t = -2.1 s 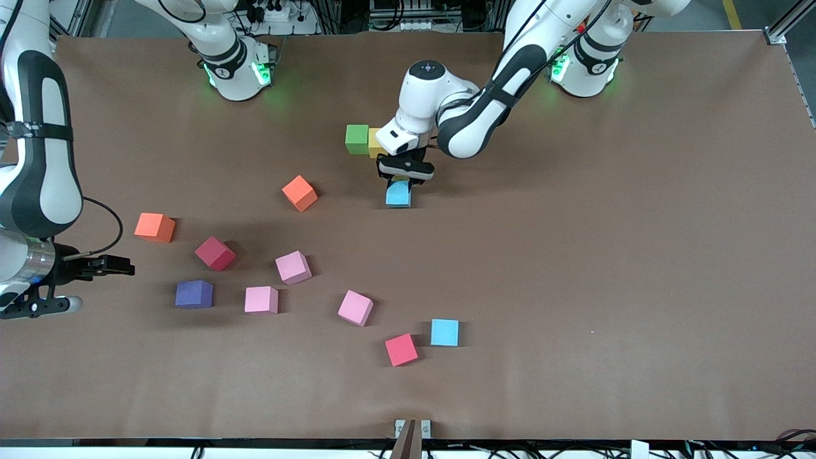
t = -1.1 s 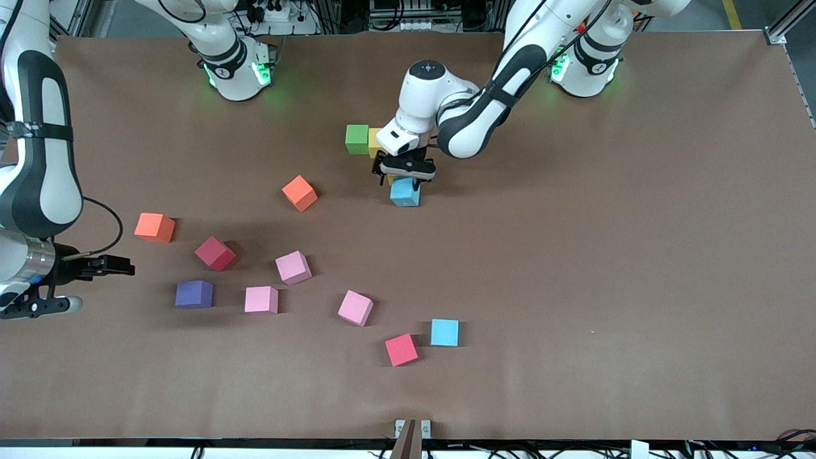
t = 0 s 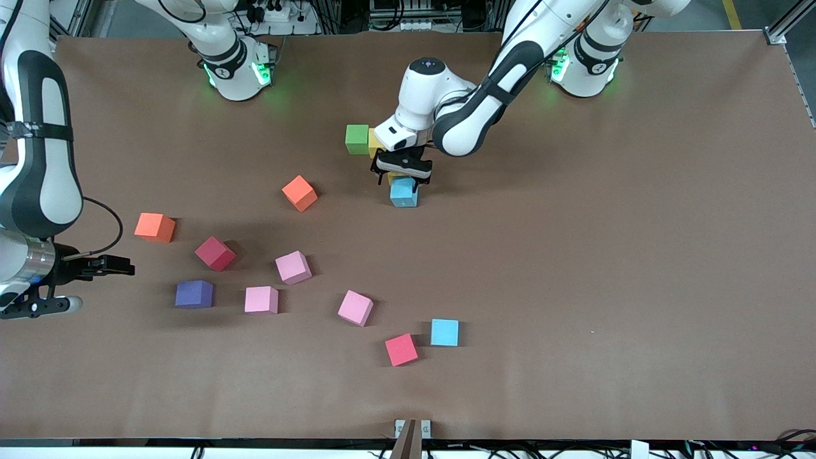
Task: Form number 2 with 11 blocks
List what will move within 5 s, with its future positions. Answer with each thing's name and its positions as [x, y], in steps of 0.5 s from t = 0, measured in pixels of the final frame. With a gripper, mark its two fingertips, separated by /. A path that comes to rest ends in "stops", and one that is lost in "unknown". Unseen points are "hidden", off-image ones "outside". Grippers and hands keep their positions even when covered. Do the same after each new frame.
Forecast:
robot's left gripper: [380, 183]/[412, 190] [381, 183]/[413, 190] [384, 185]/[415, 191] [382, 186]/[413, 191] [379, 186]/[411, 191] [381, 187]/[412, 191] [380, 188]/[411, 191] [379, 190]/[410, 192] [384, 191]/[416, 194] [392, 198]/[424, 202] [392, 223]/[427, 231]
robot's right gripper: [93, 276]/[132, 271] [93, 276]/[132, 271] [93, 276]/[132, 271] [93, 276]/[132, 271] [93, 276]/[132, 271] [93, 276]/[132, 271] [93, 276]/[132, 271] [93, 276]/[132, 271] [93, 276]/[132, 271] [93, 276]/[132, 271] [122, 281]/[160, 273]

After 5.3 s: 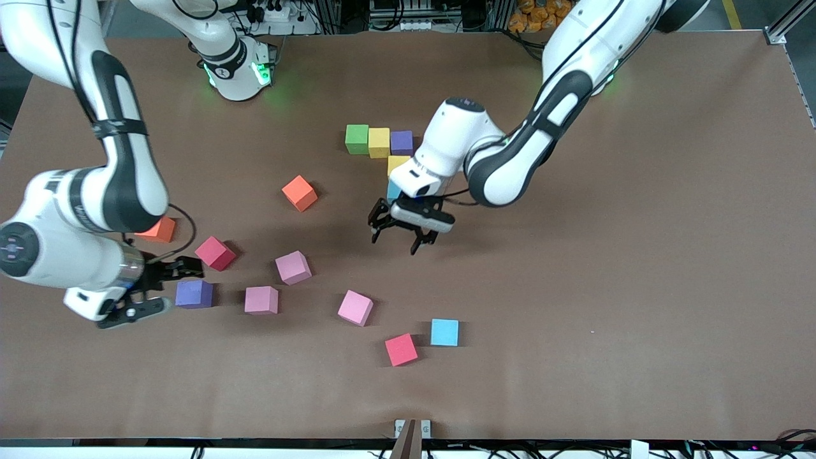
pink block: [261, 300] [261, 300] [261, 300] [261, 300] [261, 300] [261, 300] [257, 302] [264, 270] [294, 233] [300, 217] [321, 206]
robot's left gripper: [375, 241]/[410, 251] [381, 264]/[416, 282] [388, 266]/[420, 289] [389, 279]/[422, 304] [424, 316]/[463, 340] [426, 323]/[469, 344] [406, 311]/[451, 331] [406, 299]/[451, 314] [430, 272]/[473, 282] [481, 234]/[527, 241] [513, 229]/[560, 233]
robot's right gripper: [162, 286]/[200, 274] [206, 279]/[241, 265] [222, 290]/[257, 277] [240, 295]/[274, 287] [237, 305]/[271, 298] [240, 306]/[272, 302] [247, 308]/[268, 308] [247, 275]/[266, 283] [289, 227]/[302, 241] [293, 209]/[300, 227] [317, 197]/[321, 215]

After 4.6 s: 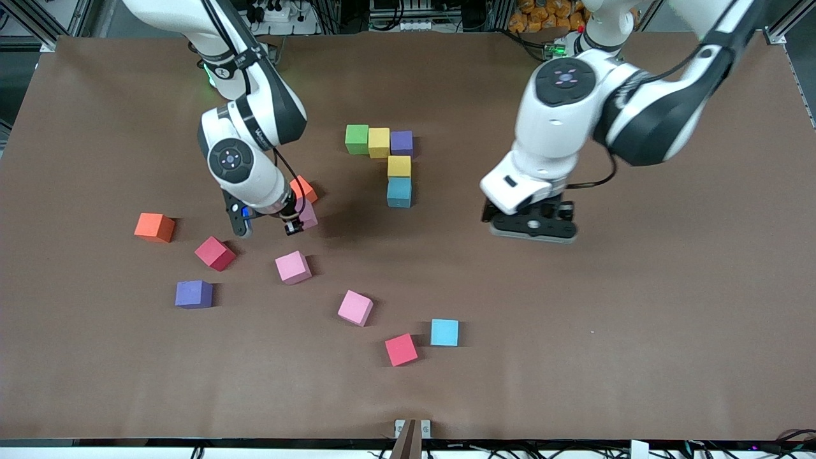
pink block: [300, 214] [327, 204] [344, 200] [358, 197] [366, 195] [370, 193] stops
robot's left gripper: [496, 232]/[542, 238] [511, 228]/[559, 232] stops
robot's right gripper: [293, 206]/[300, 224] [324, 194]/[326, 212] [342, 185]/[344, 203] [356, 188]/[357, 205] [363, 186]/[364, 203] [368, 183]/[368, 200] [372, 185]/[372, 202] [373, 184]/[373, 201] [372, 172]/[373, 202] [368, 174]/[370, 205] [347, 185]/[353, 216]

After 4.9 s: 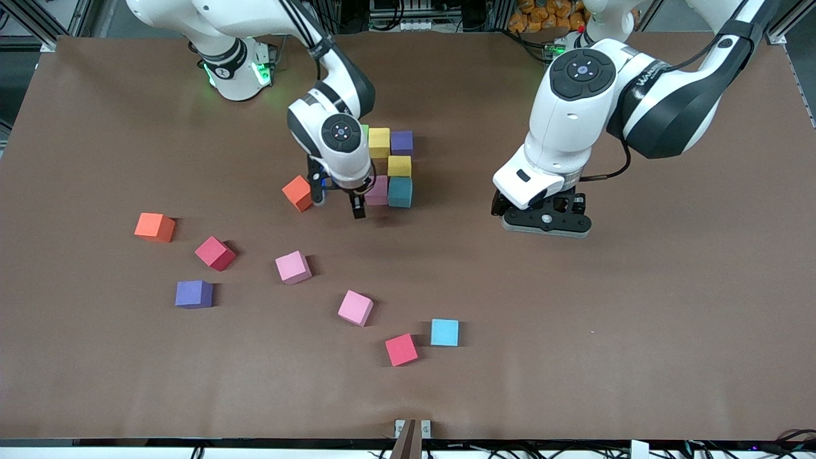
orange block: [300, 193] [300, 193] [300, 193] [300, 193] [300, 193] [300, 193] [300, 193] [299, 193] [301, 193] [306, 196] [317, 195]
robot's left gripper: [507, 224]/[554, 229] [507, 224]/[554, 229] [508, 225]/[555, 230] [508, 225]/[555, 230] [509, 226]/[556, 231] [510, 228]/[556, 233] [507, 223]/[554, 230] [495, 212]/[539, 220] [494, 210]/[538, 221] [511, 221]/[553, 236] [522, 226]/[565, 241]
robot's right gripper: [355, 179]/[359, 211] [303, 217]/[314, 249] [276, 229]/[294, 258] [284, 199]/[308, 223] [284, 180]/[309, 200] [284, 181]/[310, 198] [281, 183]/[307, 199] [282, 183]/[307, 198] [289, 186]/[304, 197] [297, 187]/[308, 200] [313, 186]/[320, 201]

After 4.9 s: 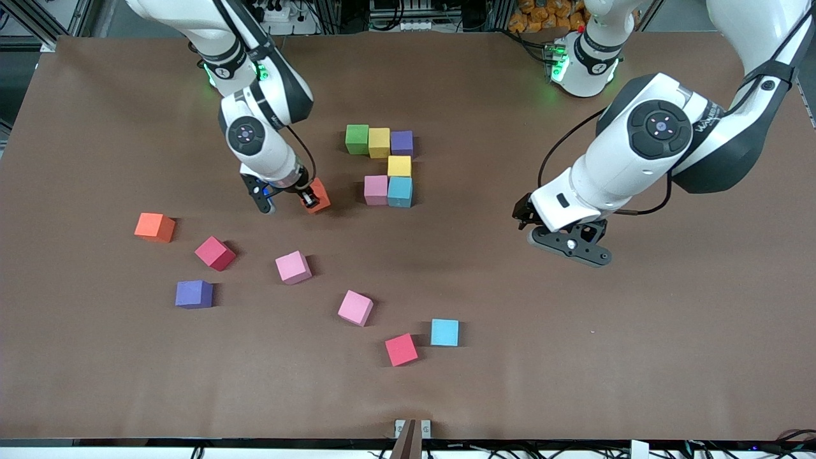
orange block: [314, 195] [327, 193] [341, 191] [348, 191] stops
robot's left gripper: [522, 226]/[565, 241] [523, 225]/[566, 240] [523, 225]/[566, 240] [522, 224]/[565, 239] [523, 223]/[566, 238] [523, 223]/[566, 238] [524, 223]/[567, 238] [524, 223]/[567, 238] [523, 223]/[566, 238] [525, 224]/[568, 239] [551, 240]/[595, 251]
robot's right gripper: [307, 187]/[315, 201] [332, 182]/[337, 199] [338, 180]/[340, 197] [346, 180]/[348, 197] [350, 181]/[352, 198] [350, 181]/[352, 198] [348, 173]/[352, 203] [345, 172]/[351, 203] [324, 189]/[335, 220] [279, 226]/[308, 246] [264, 251]/[300, 251]

